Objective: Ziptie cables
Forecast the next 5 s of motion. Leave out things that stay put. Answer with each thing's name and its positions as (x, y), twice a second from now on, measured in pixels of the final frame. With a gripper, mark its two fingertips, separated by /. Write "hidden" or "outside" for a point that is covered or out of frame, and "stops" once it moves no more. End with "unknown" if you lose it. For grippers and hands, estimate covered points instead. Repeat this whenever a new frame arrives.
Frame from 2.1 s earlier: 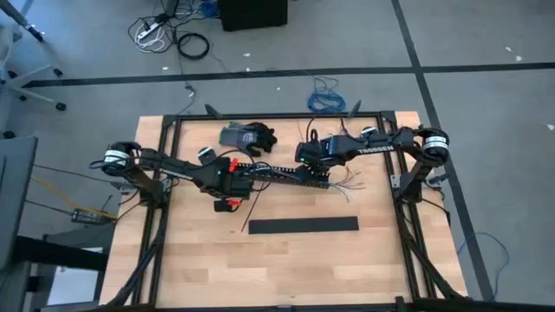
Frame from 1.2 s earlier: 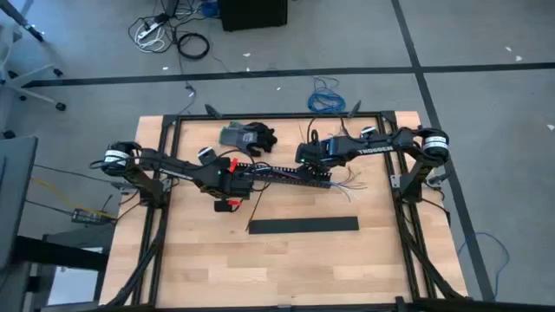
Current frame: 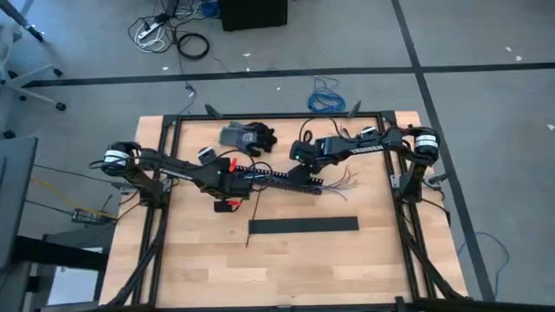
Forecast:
black zip tie: (255, 210) (254, 211) (254, 211) (254, 211) (254, 211) (254, 211) (254, 211) (254, 209) (258, 212) (265, 220) (266, 222)
left gripper: (252, 179)/(252, 174) (252, 180)/(252, 174) (248, 183)/(248, 172) (243, 183)/(243, 171) (238, 181)/(238, 169) (234, 179)/(234, 168) (233, 177)/(233, 168) (234, 177)/(234, 169) (234, 181)/(234, 174) (233, 188)/(233, 181) (233, 190)/(233, 183)
right gripper: (303, 171)/(303, 167) (303, 161)/(297, 155) (300, 149)/(292, 143) (295, 155)/(289, 148) (292, 170)/(288, 160) (288, 185)/(288, 172) (289, 189)/(288, 176) (294, 188)/(293, 179) (296, 189)/(296, 182) (294, 190)/(294, 183) (288, 189)/(286, 181)

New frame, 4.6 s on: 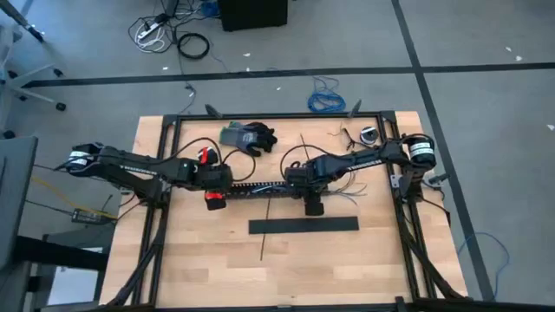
black zip tie: (266, 222) (266, 222) (265, 223) (265, 223) (265, 223) (265, 223) (269, 223) (274, 220) (280, 216) (280, 216) (275, 217)
right gripper: (294, 190)/(294, 183) (286, 189)/(284, 180) (278, 189)/(275, 178) (273, 195)/(266, 186) (270, 199)/(262, 193) (269, 201)/(263, 197) (268, 198)/(265, 195) (269, 194)/(266, 191) (270, 189)/(267, 186) stops

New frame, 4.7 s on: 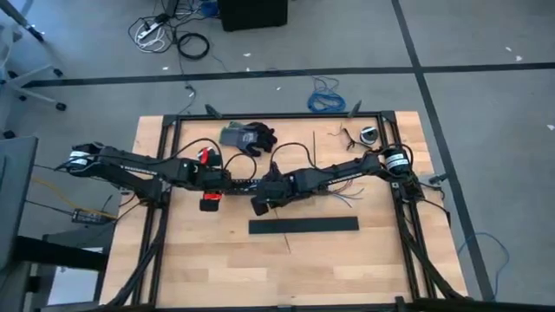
black slotted cable duct: (277, 187) (278, 187) (278, 187) (278, 187) (278, 187) (286, 186) (293, 185) stops
bundle of coloured wires: (293, 186) (294, 186) (294, 186) (294, 186) (294, 186) (301, 185) (309, 185) stops
black zip tie: (315, 159) (315, 159) (315, 159) (315, 159) (315, 159) (323, 159) (331, 159) stops
left gripper: (232, 189)/(232, 183) (232, 189)/(232, 183) (232, 189)/(232, 183) (232, 189)/(232, 183) (249, 188)/(245, 178) (263, 186)/(258, 176) (277, 185)/(271, 175) (283, 189)/(279, 177) (284, 188)/(281, 177) (288, 185)/(285, 177) (288, 183)/(286, 178)
right gripper: (269, 188)/(265, 185) (270, 187)/(266, 185) (268, 188)/(263, 184) (271, 189)/(263, 182) (310, 191)/(304, 180) (327, 188)/(323, 181) (343, 186)/(341, 181) stops

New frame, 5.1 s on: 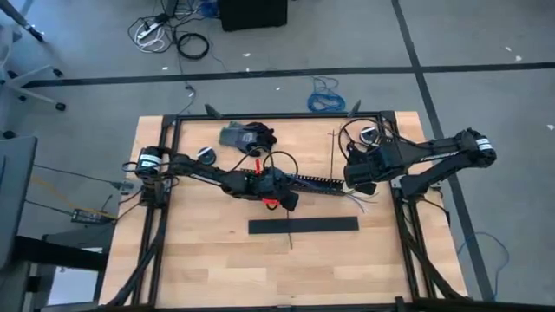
black zip tie: (287, 211) (279, 210) (279, 197) (280, 200) stops
right gripper: (345, 186)/(343, 182) (345, 186)/(343, 182) (345, 186)/(343, 182) (345, 186)/(343, 182) (345, 186)/(343, 182) (345, 187)/(342, 180) (340, 178)/(333, 173) (327, 173)/(320, 170) (311, 170)/(307, 168) (303, 171)/(300, 169) (300, 175)/(296, 173)

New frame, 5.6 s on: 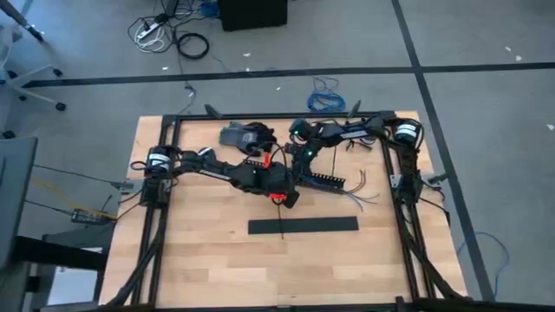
right gripper: (296, 179)/(291, 177) (295, 180)/(291, 178) (294, 180)/(290, 178) (294, 180)/(290, 179) (294, 180)/(290, 179) (294, 180)/(290, 178) (295, 180)/(290, 178) (312, 178)/(304, 175) (306, 179)/(299, 175) (299, 181)/(294, 174) (296, 176)/(293, 172)

